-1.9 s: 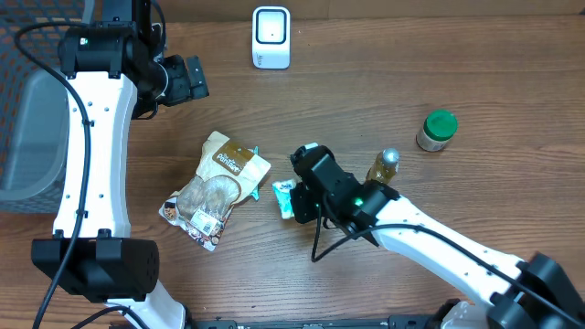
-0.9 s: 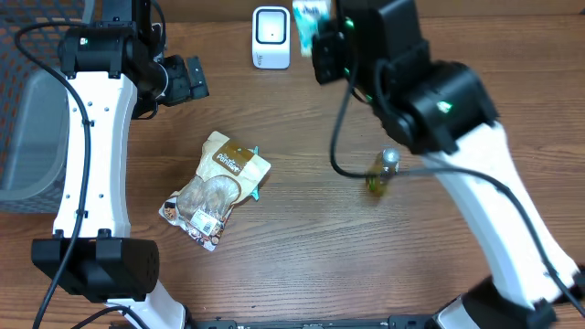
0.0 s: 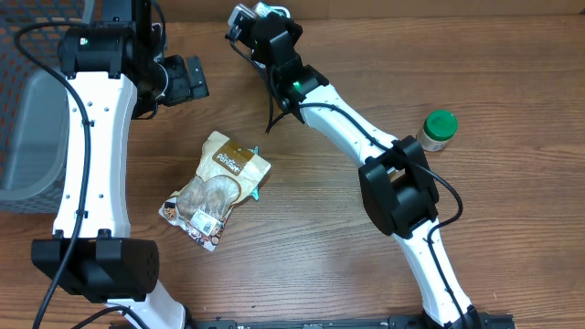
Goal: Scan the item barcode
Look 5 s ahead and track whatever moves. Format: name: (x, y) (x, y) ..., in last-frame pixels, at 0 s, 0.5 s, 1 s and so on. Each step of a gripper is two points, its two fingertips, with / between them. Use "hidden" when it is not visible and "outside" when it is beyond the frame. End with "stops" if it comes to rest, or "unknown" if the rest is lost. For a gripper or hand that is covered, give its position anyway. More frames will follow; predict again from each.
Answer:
small teal tissue pack: (268, 17) (273, 16) (295, 18) (326, 42) (400, 153) (417, 201) (416, 206) stops
robot's left gripper: (156, 107)/(203, 91) (156, 107)/(203, 91) (156, 106)/(203, 91) (156, 107)/(203, 91) (156, 107)/(203, 91) (156, 106)/(203, 91) (156, 107)/(203, 91) (156, 106)/(203, 91) (156, 107)/(203, 91) (156, 101)/(203, 85) (170, 138)/(197, 129)
robot's right gripper: (273, 19)/(273, 19) (280, 17)/(280, 17) (282, 22)/(282, 22) (365, 57)/(365, 57) (437, 111)/(440, 111) (412, 105)/(429, 107) (331, 105)/(355, 107) (273, 139)/(317, 135) (266, 129)/(309, 125) stops

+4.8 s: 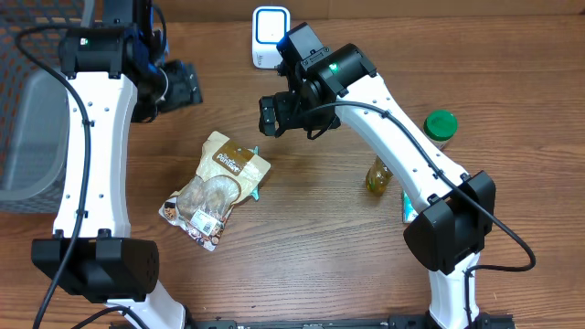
robot's left gripper: (163, 115)/(196, 104) (175, 166)/(204, 156) (191, 152)/(191, 152) (195, 164)/(195, 164) (196, 175)/(198, 174) (197, 175)/(198, 175) (211, 168)/(215, 167) (189, 153)/(216, 145) (188, 185)/(189, 185) (162, 195)/(169, 192) (158, 204)/(166, 199)
robot's right gripper: (265, 129)/(309, 124) (265, 129)/(309, 124) (265, 128)/(308, 123) (252, 131)/(288, 123) (241, 172)/(266, 161) (255, 174)/(257, 173) (272, 171)/(272, 171) (270, 173)/(290, 167) (271, 186)/(296, 178) (235, 192)/(243, 189) (201, 207)/(203, 206)

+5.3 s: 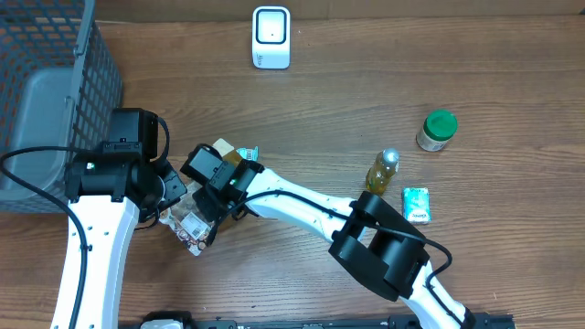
beige and brown snack pouch: (211, 196) (229, 211) (240, 216) (240, 216) (262, 225) (271, 225) (271, 225) (272, 225) (272, 226) (274, 215) (275, 202)
robot's left gripper: (157, 202)/(166, 197) (155, 204)/(169, 196) (161, 200)/(172, 192) (180, 197)/(186, 193) (186, 195)/(193, 191) (210, 192)/(217, 189) (231, 208)/(247, 204) (229, 233)/(259, 233) (233, 238)/(261, 238) (239, 233)/(244, 234) (250, 186)/(255, 188)
robot's right gripper: (212, 203)/(217, 200) (255, 217)/(261, 214) (258, 205)/(265, 202) (244, 200)/(247, 199) (285, 214)/(286, 214) (290, 192)/(294, 191) (290, 185)/(324, 180) (292, 183)/(332, 177) (293, 178)/(334, 173) stops

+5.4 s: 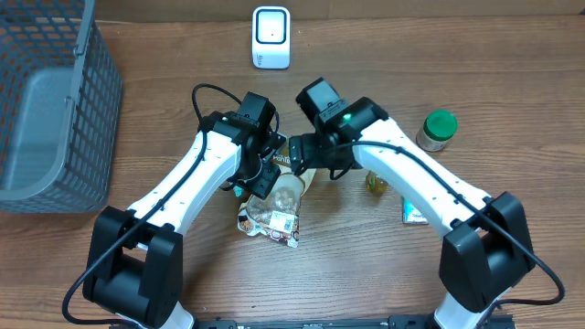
beige and brown snack pouch: (276, 192) (276, 192) (276, 192) (276, 192) (276, 192) (276, 192) (279, 193) (284, 201) (286, 213) stops
robot's left gripper: (248, 181)/(268, 190) (265, 200)/(265, 200) (279, 211)/(279, 211) (246, 196)/(247, 196) (252, 218)/(252, 218) (266, 229)/(266, 229) (260, 226)/(260, 226) (252, 214)/(252, 214) (243, 211)/(243, 211) (255, 220)/(257, 220) (253, 225)/(254, 225)
robot's right gripper: (298, 162)/(340, 160) (298, 156)/(322, 156) (285, 152)/(326, 151) (278, 151)/(304, 150) (271, 143)/(282, 142) (289, 154)/(296, 154) (304, 180)/(311, 179) (297, 204)/(305, 204) (281, 219)/(291, 218) (290, 188)/(317, 184) (292, 195)/(317, 190)

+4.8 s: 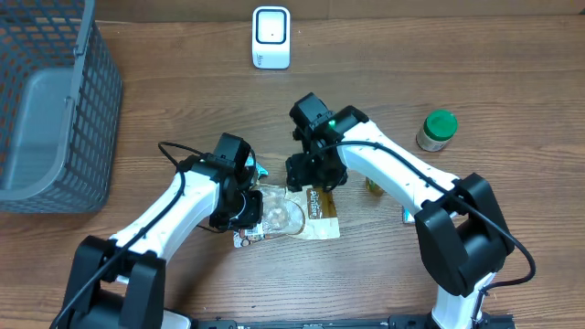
beige and brown snack pouch: (286, 213) (287, 213) (288, 213) (289, 213) (289, 213) (291, 210) (285, 209) (280, 208) (276, 208) (273, 209) (271, 209)
robot's left gripper: (252, 225)/(254, 224) (254, 224)/(254, 224) (254, 222)/(255, 222) (252, 203)/(254, 203) (250, 204)/(252, 204) (249, 208)/(251, 208) (248, 209)/(250, 209) (246, 210)/(249, 210) (245, 209)/(249, 209) (247, 204)/(247, 204) (217, 151)/(220, 151)
robot's right gripper: (292, 188)/(319, 184) (287, 204)/(309, 201) (284, 200)/(306, 195) (298, 197)/(329, 191) (301, 200)/(334, 195) (297, 198)/(333, 199) (283, 199)/(304, 202) (285, 199)/(291, 200) (284, 199)/(284, 199) stops

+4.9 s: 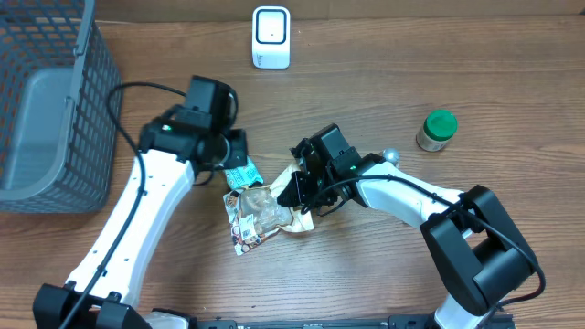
beige and brown snack pouch: (271, 209) (271, 209) (269, 210) (273, 195) (284, 188) (297, 185) (310, 181) (310, 165) (308, 131) (327, 88) (346, 46)
robot's left gripper: (229, 152)/(230, 152) (178, 152)/(192, 148) (161, 159)/(207, 144) stops
robot's right gripper: (281, 202)/(281, 202) (281, 202)/(281, 202) (278, 205)/(278, 205) (276, 191)/(276, 191) (309, 169)/(309, 169) (324, 172)/(324, 172) (324, 173)/(324, 173) (323, 162)/(323, 162) (330, 99)/(330, 99) (330, 77)/(330, 77) (348, 27)/(348, 27)

